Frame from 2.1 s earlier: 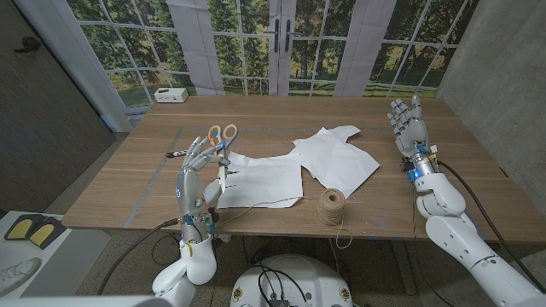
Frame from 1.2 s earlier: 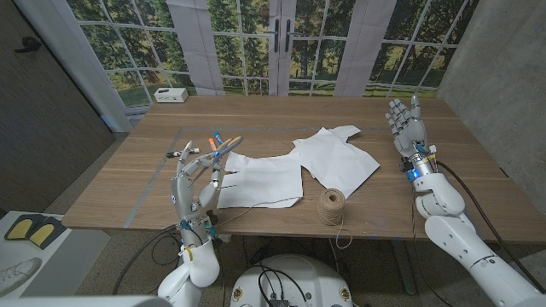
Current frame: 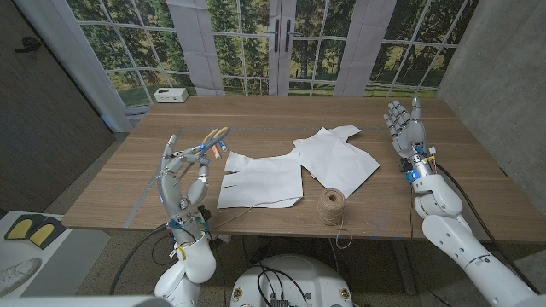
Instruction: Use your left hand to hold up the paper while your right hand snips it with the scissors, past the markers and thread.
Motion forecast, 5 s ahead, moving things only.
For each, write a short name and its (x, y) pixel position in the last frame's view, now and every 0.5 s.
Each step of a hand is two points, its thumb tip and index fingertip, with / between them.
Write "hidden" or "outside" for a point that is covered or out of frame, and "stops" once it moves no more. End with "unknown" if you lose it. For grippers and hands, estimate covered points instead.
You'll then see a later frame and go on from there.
scissors with grey and orange handles: (206, 148) (207, 145) (213, 137) (218, 132) (222, 130) (226, 130) (233, 127) (241, 127) (250, 128) (259, 129) (264, 131)
left hand: (204, 154)/(203, 148) (206, 153)/(206, 146) (210, 145)/(211, 137) (215, 140)/(216, 131) (219, 139)/(221, 130) (223, 138)/(224, 129) (230, 135)/(232, 126) (238, 134)/(240, 125) (247, 134)/(249, 126) (256, 135)/(258, 128) (262, 136)/(264, 129)
right hand: (415, 98)/(396, 101) (414, 97)/(393, 101) (406, 98)/(386, 102) (400, 99)/(380, 102) (396, 98)/(376, 101) (390, 96)/(371, 100) (383, 98)/(363, 100) (374, 101)/(357, 102) (364, 106)/(351, 105) (354, 110)/(345, 108) (344, 114)/(338, 111)

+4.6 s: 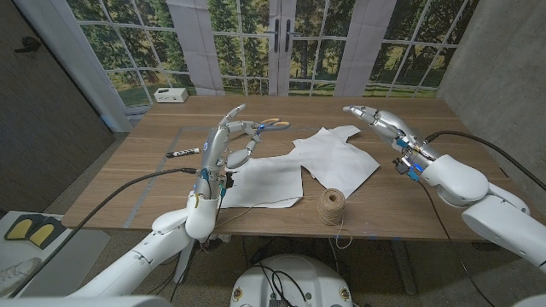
scissors with grey and orange handles: (260, 130) (265, 131) (271, 133) (275, 135) (279, 137) (283, 139) (286, 141) stops
left hand: (258, 135)/(260, 128) (263, 137)/(265, 130) (267, 139)/(270, 131) (272, 141)/(274, 133) (275, 143)/(278, 135) (279, 144)/(282, 137) (281, 147)/(285, 139) (282, 148)/(286, 141) stops
right hand: (352, 111)/(344, 108) (342, 115)/(336, 112) (332, 119)/(329, 115) (324, 123)/(322, 117) (318, 126)/(314, 117) (309, 129)/(304, 120) (304, 129)/(297, 121) (302, 133)/(294, 124) (305, 137)/(295, 130) (307, 141)/(296, 133) (305, 143)/(294, 135)

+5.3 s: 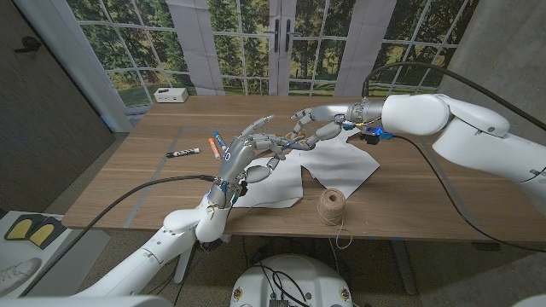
right hand: (305, 143)/(293, 136) (303, 144)/(290, 136) (304, 144)/(292, 136) (306, 146)/(297, 139) (307, 148)/(300, 141) (306, 148)/(301, 142) stops

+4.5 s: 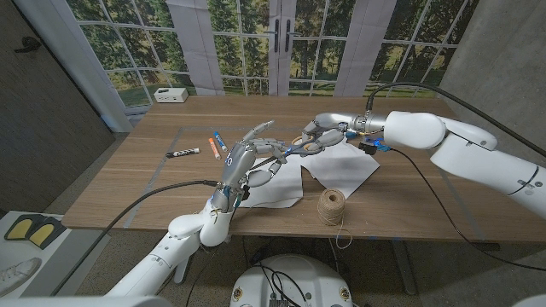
scissors with grey and orange handles: (289, 152) (289, 151) (289, 151) (290, 150) (292, 142) (296, 134) (301, 125) (306, 120) (314, 114) (322, 109) (326, 107)
left hand: (282, 158)/(288, 150) (284, 161)/(287, 148) (286, 164)/(286, 145) (287, 168)/(283, 142) (282, 170)/(274, 136) (277, 171)/(266, 132) (273, 170)/(262, 133) (271, 169)/(260, 133) (270, 168)/(258, 134) (267, 167)/(256, 134) (264, 165)/(252, 134)
right hand: (306, 148)/(305, 142) (306, 148)/(304, 142) (306, 148)/(304, 142) (306, 147)/(304, 141) (309, 144)/(307, 136) (310, 140)/(310, 132) (307, 136)/(312, 128) (309, 132)/(315, 125) (314, 126)/(321, 122) (319, 123)/(326, 121) (322, 122)/(329, 120)

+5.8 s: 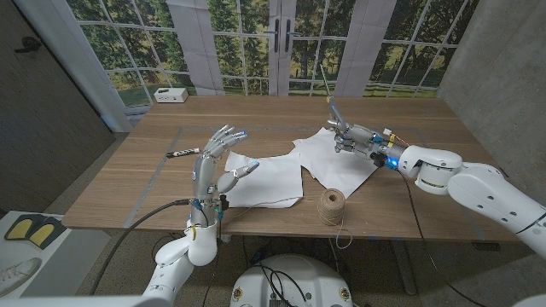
scissors with grey and orange handles: (333, 104) (338, 101) (343, 98) (349, 96) (356, 94) (361, 93) (363, 93) (361, 94) (364, 115) stops
left hand: (258, 163)/(247, 135) (252, 160)/(239, 131) (246, 157)/(231, 127) (240, 154)/(224, 124) (236, 151)/(219, 124) (235, 152)/(216, 124) (235, 153)/(215, 125) (235, 155)/(215, 126) stops
right hand: (328, 121)/(334, 119) (332, 119)/(336, 116) (337, 117)/(338, 113) (344, 116)/(342, 111) (353, 114)/(347, 108) (358, 112)/(350, 105) (360, 112)/(348, 109) (357, 113)/(337, 111) (348, 111)/(333, 114) (344, 112)/(330, 119) (343, 112)/(329, 121)

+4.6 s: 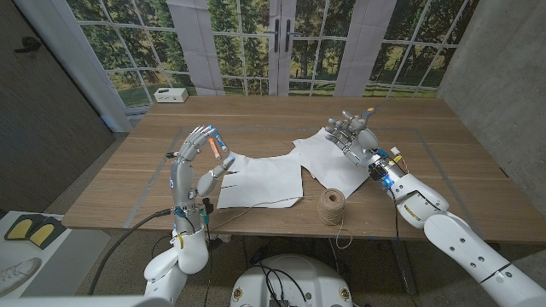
left hand: (234, 157)/(215, 130) (234, 158)/(215, 130) (234, 159)/(216, 131) (233, 159)/(215, 132) (231, 160)/(215, 134) (230, 162)/(214, 135) (228, 163)/(213, 137) (229, 161)/(215, 136) (237, 159)/(224, 132) (243, 159)/(231, 131) (247, 159)/(235, 130)
right hand: (344, 112)/(329, 120) (342, 112)/(329, 121) (341, 113)/(328, 121) (346, 110)/(327, 122) (352, 106)/(327, 123) (359, 103)/(327, 124) (365, 101)/(328, 124) (369, 99)/(329, 123) stops

